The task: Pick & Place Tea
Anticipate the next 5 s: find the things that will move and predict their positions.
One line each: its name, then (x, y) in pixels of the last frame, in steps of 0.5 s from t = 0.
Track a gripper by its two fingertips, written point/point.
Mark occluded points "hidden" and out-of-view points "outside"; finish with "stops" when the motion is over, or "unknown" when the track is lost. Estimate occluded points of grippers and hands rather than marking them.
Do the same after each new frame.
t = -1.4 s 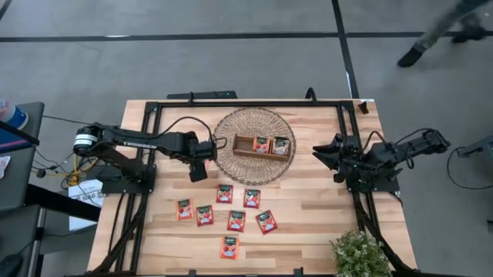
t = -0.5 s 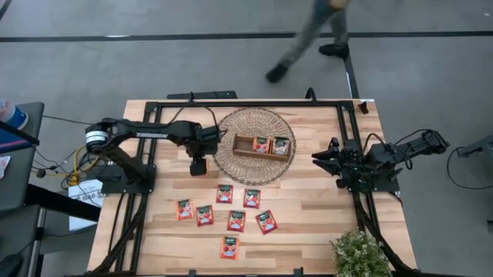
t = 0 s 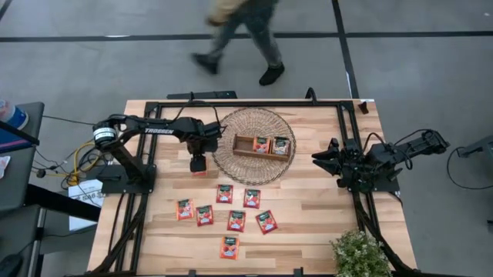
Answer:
orange tea packet: (200, 166) hidden hidden hidden hidden (253, 149) hidden hidden hidden hidden hidden
robot's left gripper: (201, 154)/(201, 163) (197, 159)/(197, 167) (199, 161)/(199, 165) (201, 154)/(201, 154) (223, 135)/(223, 135) (257, 137)/(257, 137) (269, 127)/(269, 127) (270, 133)/(270, 133) (263, 136)/(263, 136) stops

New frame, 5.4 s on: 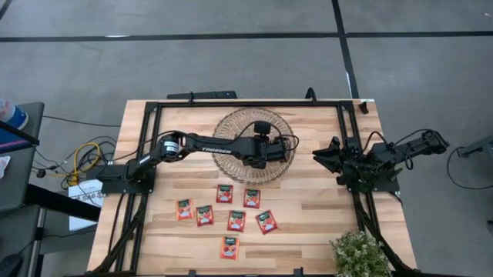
robot's left gripper: (264, 139)/(264, 139) (263, 139)/(263, 139) (263, 139)/(263, 141) (264, 137)/(263, 140) (257, 127)/(257, 131) (234, 142)/(236, 146) (216, 144)/(218, 149) (179, 183)/(182, 187) (177, 194)/(179, 198) (178, 198)/(181, 205) (177, 198)/(180, 206)
robot's right gripper: (313, 157)/(312, 153) (313, 157)/(312, 153) (313, 157)/(312, 153) (313, 157)/(312, 153) (313, 157)/(312, 153) (313, 157)/(312, 152) (306, 159)/(305, 154) (305, 157)/(305, 152) (305, 152)/(306, 147) stops

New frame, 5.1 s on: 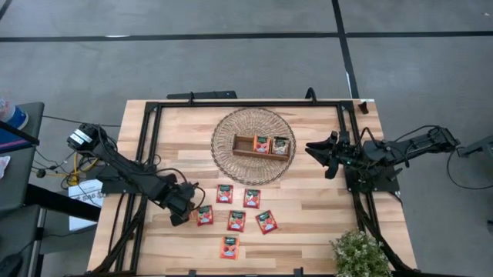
robot's left gripper: (179, 199)/(182, 208) (182, 199)/(183, 208) (184, 203)/(184, 212) (184, 207)/(184, 207) (190, 191)/(190, 191) (213, 161)/(213, 161) (235, 158)/(235, 158) (238, 150)/(238, 150) stops
robot's right gripper: (305, 149)/(305, 145) (305, 149)/(305, 145) (305, 150)/(305, 146) (305, 150)/(305, 146) (301, 156)/(301, 151) (285, 164)/(284, 159) (266, 162)/(266, 156) (251, 156)/(251, 147) (242, 150)/(242, 141) stops

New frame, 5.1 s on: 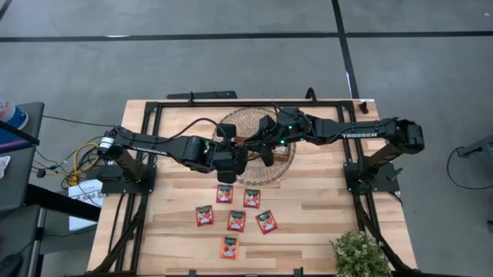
orange tea packet: hidden (246, 152) (249, 150) (253, 140) (259, 126) (260, 135) (261, 140) (261, 143) stops
robot's left gripper: (239, 148)/(239, 148) (240, 148)/(240, 148) (239, 143)/(239, 144) (217, 135)/(218, 141) (185, 140)/(189, 146) (189, 144)/(193, 149) (190, 144)/(194, 149) stops
robot's right gripper: (243, 147)/(243, 143) (243, 145)/(243, 145) (245, 141)/(245, 141) (254, 131)/(254, 131) (260, 118)/(260, 118) (263, 127)/(263, 126) (262, 134)/(262, 134) (265, 137)/(265, 137) (264, 139)/(264, 139) stops

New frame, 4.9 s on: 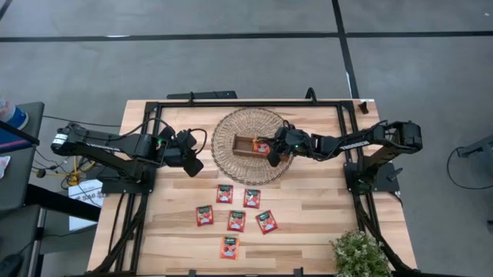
robot's left gripper: (193, 145)/(197, 150) (193, 145)/(197, 150) (195, 144)/(199, 150) (195, 144)/(199, 150) (196, 144)/(200, 150) (197, 144)/(201, 149) (198, 145)/(202, 150) (201, 145)/(204, 150) (202, 145)/(205, 150) (202, 146)/(206, 151) (204, 152)/(208, 157)
robot's right gripper: (264, 142)/(265, 141) (264, 143)/(266, 139) (266, 140)/(268, 138) (267, 148)/(267, 148) (266, 149)/(266, 149) (261, 152)/(261, 152) (261, 147)/(261, 147) (260, 139)/(260, 139) (259, 144)/(259, 144) (259, 143)/(259, 143) (271, 146)/(271, 146)

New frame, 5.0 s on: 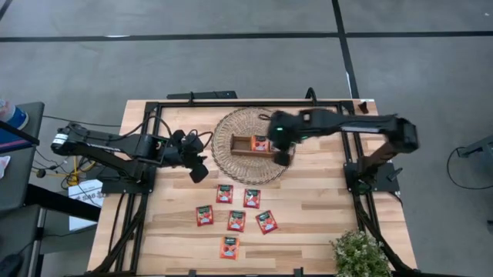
robot's left gripper: (204, 152)/(208, 157) (209, 174)/(211, 180) (224, 214)/(226, 219) (226, 253)/(228, 259) (228, 252)/(230, 258) (230, 242)/(232, 252) (228, 236)/(230, 247) (226, 237)/(227, 248) (225, 240)/(225, 241) stops
robot's right gripper: (271, 146)/(271, 146) (309, 167)/(309, 167) (306, 177)/(306, 177) (305, 178)/(305, 178) (305, 182)/(305, 182) stops

